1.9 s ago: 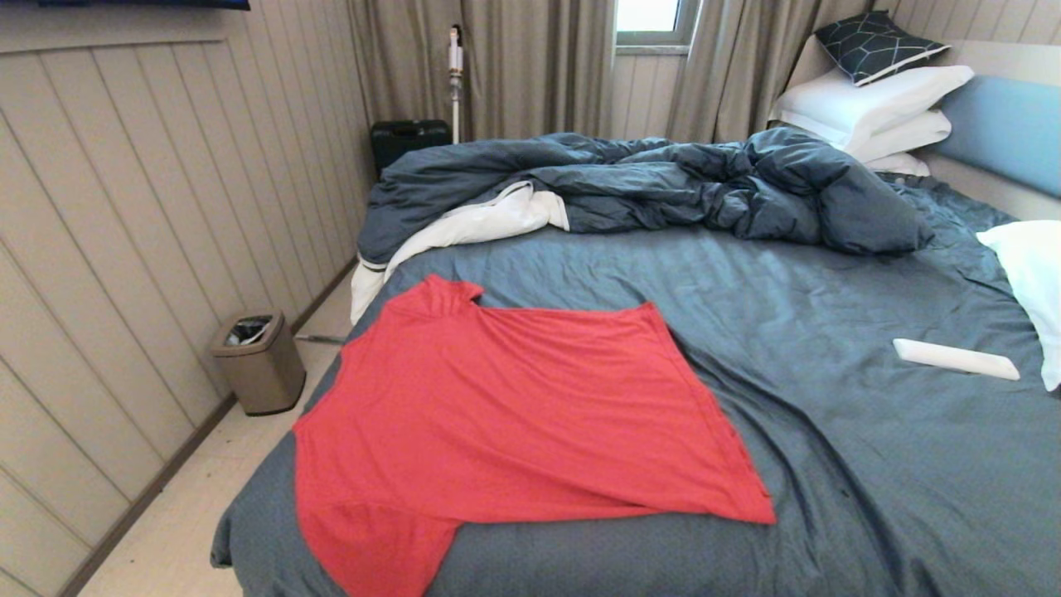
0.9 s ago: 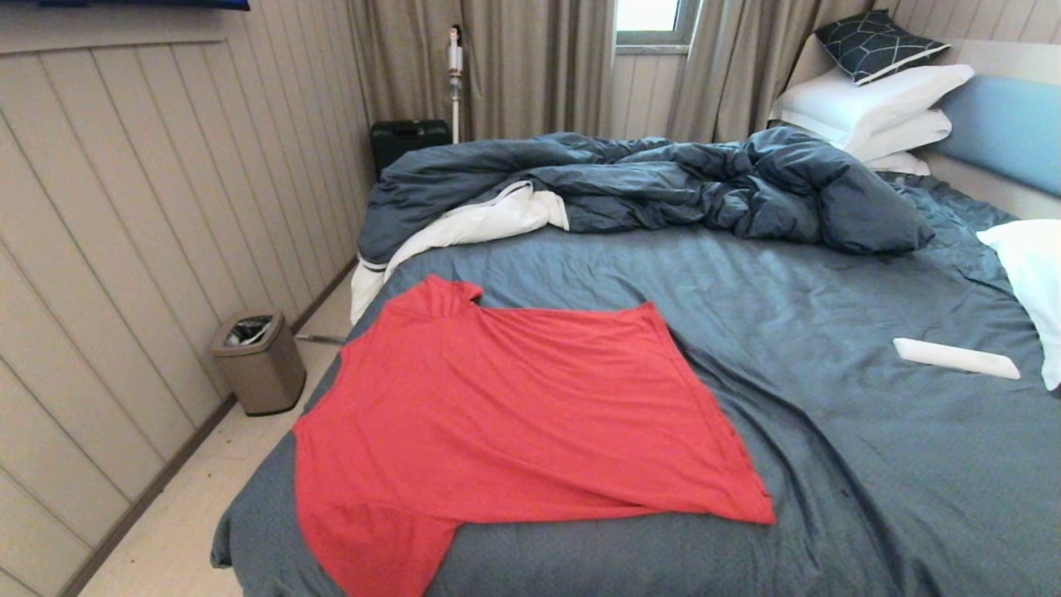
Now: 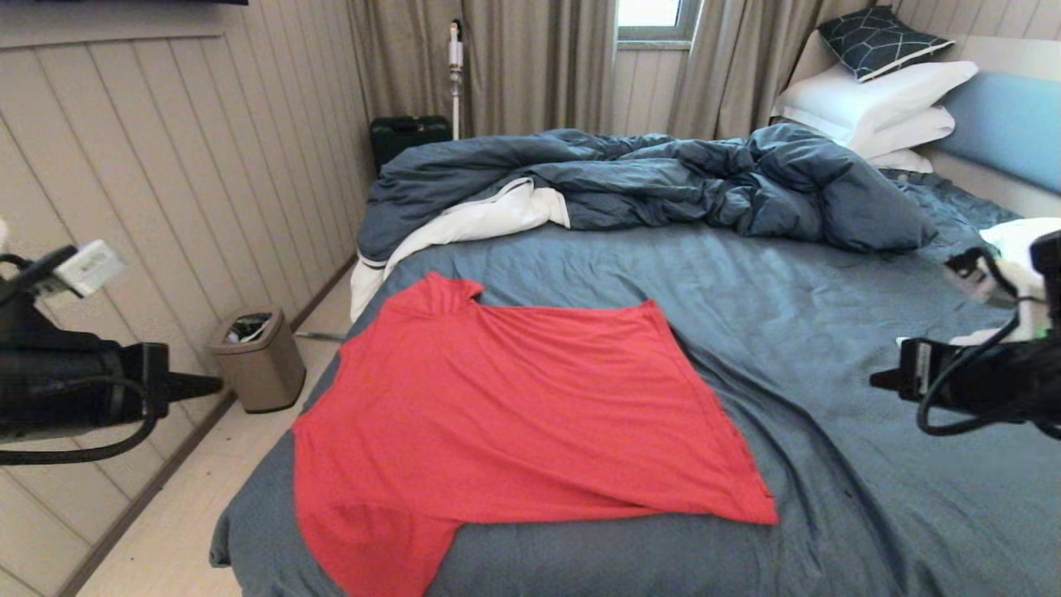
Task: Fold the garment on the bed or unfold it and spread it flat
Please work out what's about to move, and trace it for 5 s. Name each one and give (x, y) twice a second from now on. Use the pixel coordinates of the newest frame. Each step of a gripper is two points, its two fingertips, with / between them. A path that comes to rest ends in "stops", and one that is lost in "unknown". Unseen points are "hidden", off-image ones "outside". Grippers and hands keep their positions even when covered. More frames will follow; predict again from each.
red T-shirt: (502, 423) (502, 423) (502, 423) (502, 423) (502, 423) (514, 425) (526, 428) stops
robot's left gripper: (216, 390)/(218, 389) (261, 428)/(263, 428) (264, 441)/(266, 440) (271, 430)/(273, 430) (272, 431)/(274, 430) (281, 432)/(282, 432) (279, 435)/(280, 434) (279, 448)/(281, 448) (308, 470)/(310, 470) (306, 495)/(344, 479) (312, 484)/(365, 462)
robot's right gripper: (871, 382)/(873, 382) (814, 488)/(843, 495) (761, 508)/(817, 516) (729, 486)/(791, 495) (711, 491)/(752, 495) (747, 497)/(751, 498) (812, 500)/(816, 501) (822, 498)/(825, 499) (813, 496)/(817, 496) stops

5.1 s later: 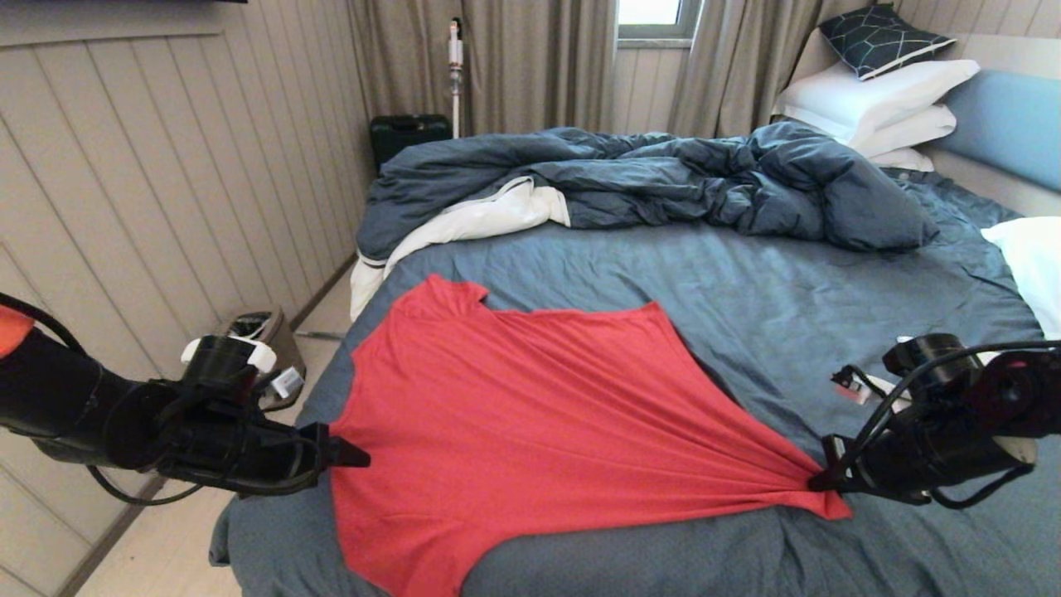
red T-shirt: (534, 429) (534, 429) (534, 429) (536, 433) (540, 445) (539, 467) (538, 467) (530, 442) (525, 435) (524, 430) (522, 427)
robot's left gripper: (313, 485)/(367, 463) (324, 479)/(381, 456) (361, 471)/(372, 467) (364, 471)/(365, 470) (330, 507)/(332, 507) (291, 545)/(293, 545) (290, 521)/(291, 520) (324, 487)/(326, 487) (348, 466)/(350, 466) (354, 448)/(356, 448) (345, 432)/(346, 431)
robot's right gripper: (815, 489)/(819, 490) (813, 484)/(816, 484) (812, 482)/(815, 482) (815, 481)/(818, 482) (840, 494)/(844, 495) (860, 518)/(863, 518) (860, 493)/(864, 493) (816, 454)/(819, 454) (776, 442)/(779, 443) (762, 430)/(765, 430) (777, 411)/(780, 412)

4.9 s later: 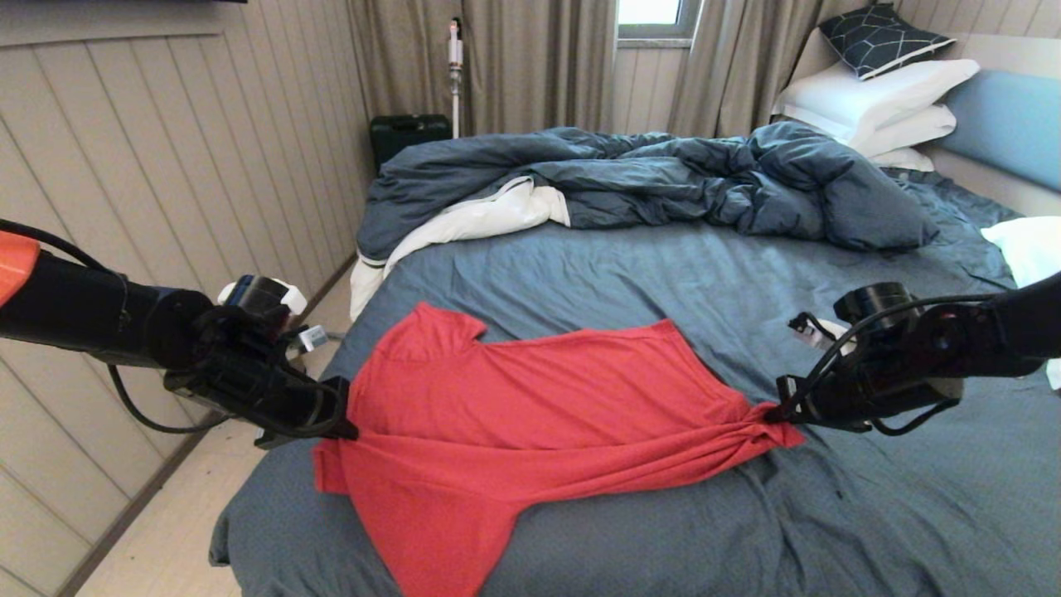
robot's left gripper: (349, 438)/(350, 437) (333, 427)/(335, 427) (322, 436)/(323, 436) (311, 459)/(312, 458) (309, 484)/(311, 484) (330, 429)/(332, 428) (351, 415)/(352, 415) (342, 417)/(372, 408) (306, 403)/(357, 385) (290, 401)/(337, 384) (333, 484)/(334, 484)
robot's right gripper: (771, 420)/(774, 420) (786, 401)/(789, 401) (800, 414)/(804, 415) (811, 434)/(815, 435) (821, 457)/(824, 458) (783, 407)/(786, 407) (752, 404)/(754, 405) (733, 405)/(764, 410) (732, 396)/(782, 404) (754, 384)/(789, 389) (795, 389)/(797, 389)

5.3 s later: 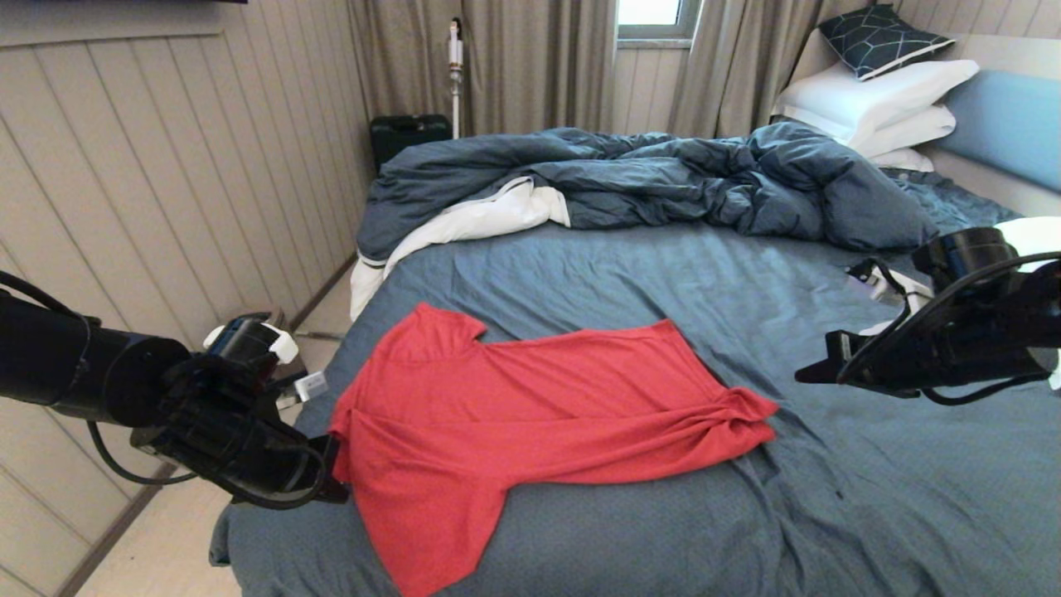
red T-shirt: (519, 425) (519, 425) (519, 425) (519, 425) (519, 425) (519, 424) (522, 421) (525, 418) (529, 414) (536, 406) (539, 405)
robot's left gripper: (339, 500)/(341, 500) (342, 505)/(371, 500) (342, 494)/(395, 486) (342, 509)/(405, 505) (335, 507)/(402, 508) (344, 507)/(394, 507) (374, 508)/(376, 508) (385, 483)/(387, 483) (400, 414)/(402, 413) (394, 374)/(395, 374) (395, 363)/(396, 363)
robot's right gripper: (799, 378)/(801, 379) (811, 384)/(813, 384) (813, 392)/(815, 392) (813, 387)/(815, 388) (818, 386)/(820, 387) (818, 386)/(820, 387) (822, 384)/(824, 384) (824, 382)/(825, 383) (821, 388)/(823, 389) stops

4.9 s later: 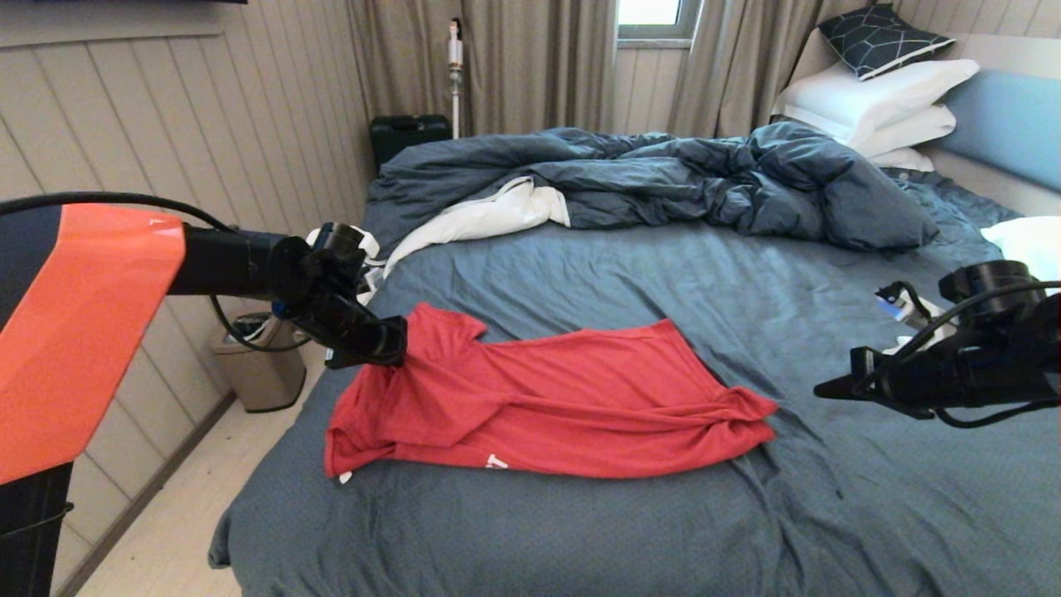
robot's left gripper: (394, 364)/(395, 364) (398, 375)/(400, 375) (381, 369)/(415, 365) (367, 382)/(423, 373) (316, 418)/(383, 403) (295, 427)/(365, 410) (368, 408)/(434, 405) (452, 426)/(459, 427) (487, 436)/(488, 436) (470, 434)/(471, 434) (444, 422)/(445, 422)
robot's right gripper: (817, 393)/(819, 394) (817, 394)/(818, 395) (816, 395)/(818, 396) (817, 396)/(819, 396) (809, 400)/(811, 401) (763, 404)/(765, 404) (701, 393)/(703, 394) (689, 376)/(691, 376) stops

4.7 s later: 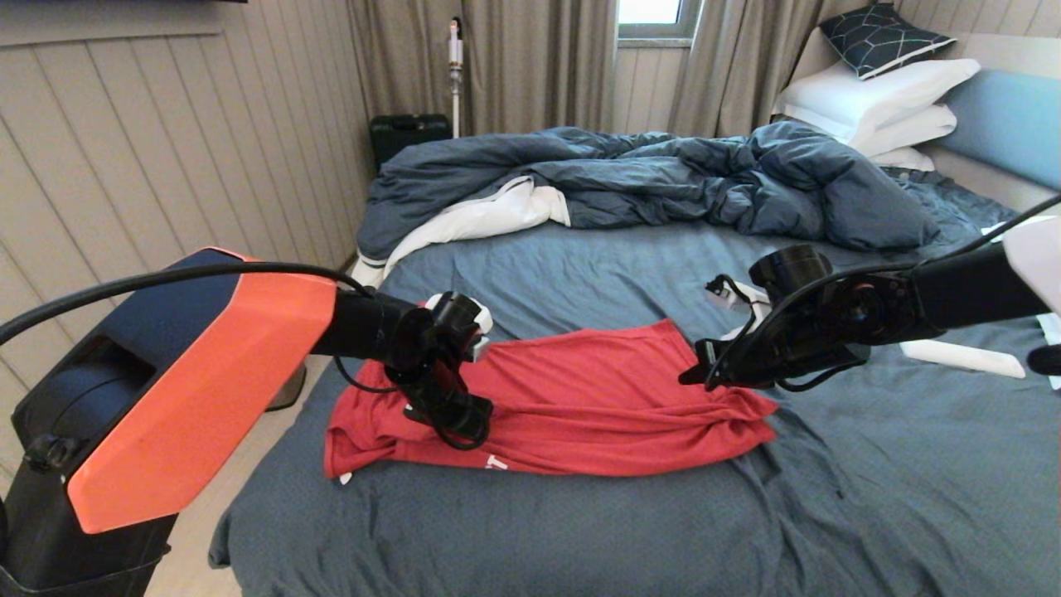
robot's left gripper: (461, 429)/(462, 430) (439, 418)/(440, 419) (425, 380)/(426, 380) (424, 371)/(425, 372) (363, 402)/(364, 402) (343, 415)/(344, 415) (342, 414)/(344, 414) (346, 417)/(347, 417) (347, 413)/(349, 413) (350, 415)/(352, 415) (381, 433)/(383, 433)
robot's right gripper: (686, 380)/(688, 380) (686, 379)/(688, 379) (685, 381)/(687, 381) (685, 381)/(687, 381) (704, 371)/(706, 371) (717, 408)/(719, 408) (704, 430)/(706, 430) (690, 421)/(692, 421) (671, 392)/(672, 392) (657, 376)/(659, 376) (580, 404)/(582, 404)

